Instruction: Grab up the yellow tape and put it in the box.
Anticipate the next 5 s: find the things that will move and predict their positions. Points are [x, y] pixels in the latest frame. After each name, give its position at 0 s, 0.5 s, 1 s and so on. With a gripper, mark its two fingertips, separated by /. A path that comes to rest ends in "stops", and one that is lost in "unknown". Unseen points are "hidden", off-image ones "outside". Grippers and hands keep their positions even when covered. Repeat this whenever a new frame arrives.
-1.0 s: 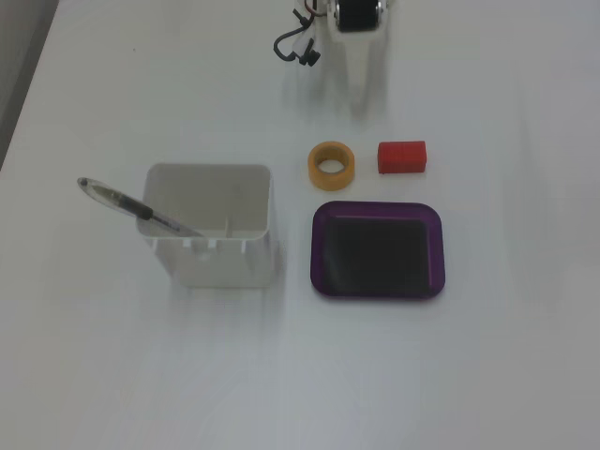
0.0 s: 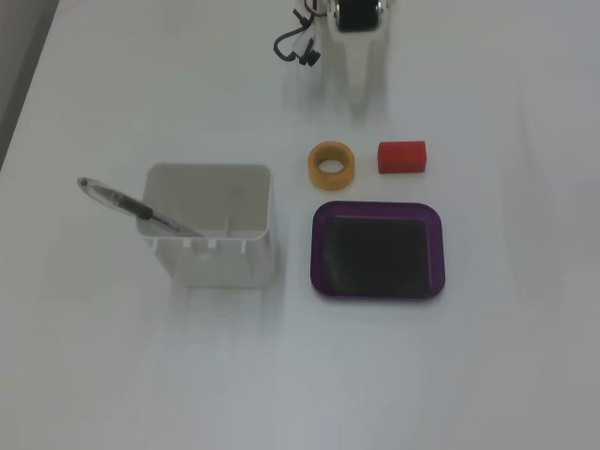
yellow tape roll: [331, 166] [331, 166] [331, 166] [332, 161] [334, 157] [338, 166] [345, 196] [352, 227] [351, 234] [347, 240] [347, 240]
white robot gripper: [357, 106]/[357, 100] [352, 90]/[352, 85] [337, 95]/[339, 82] [336, 116]/[338, 103] [335, 137]/[336, 124] [337, 161]/[339, 148] [345, 188]/[346, 175] [352, 215]/[353, 202] [352, 221]/[354, 203] [357, 161]/[359, 138] [359, 67]/[359, 48]

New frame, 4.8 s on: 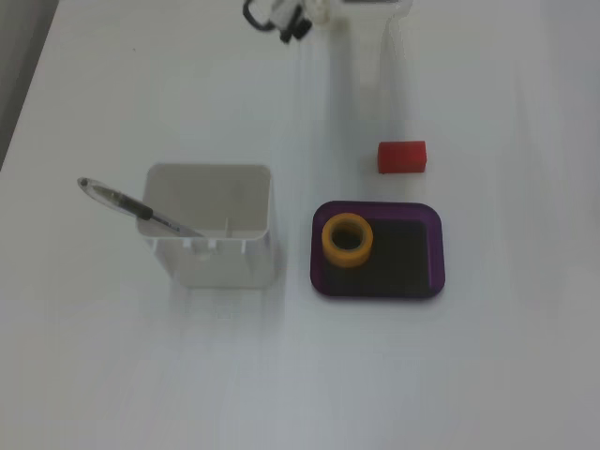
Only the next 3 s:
white robot gripper: [367, 64]/[367, 45] [345, 71]/[347, 52] [323, 79]/[327, 59] [326, 86]/[329, 72] [329, 94]/[331, 85] stops

